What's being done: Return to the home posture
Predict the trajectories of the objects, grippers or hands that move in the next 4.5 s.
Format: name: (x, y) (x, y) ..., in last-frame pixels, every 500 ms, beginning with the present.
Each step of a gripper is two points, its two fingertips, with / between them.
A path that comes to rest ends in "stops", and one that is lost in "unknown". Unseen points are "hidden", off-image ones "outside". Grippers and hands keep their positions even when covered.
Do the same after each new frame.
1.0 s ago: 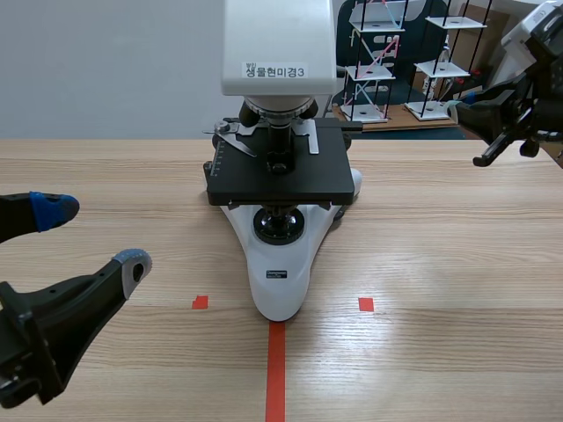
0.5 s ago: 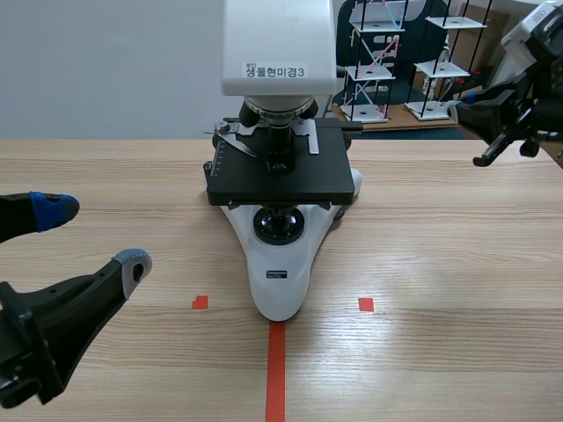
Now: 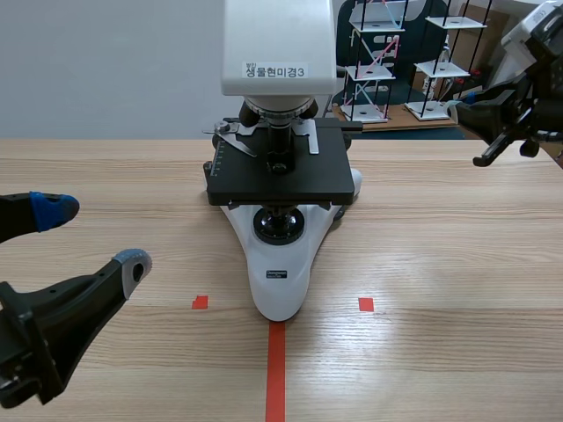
right gripper: (446, 107)/(466, 98) (466, 119)/(493, 111) (497, 130)/(543, 118) (492, 190)/(561, 170) (478, 245)/(557, 216) (474, 247)/(554, 215) (473, 247)/(553, 215) (472, 246)/(551, 213) stops

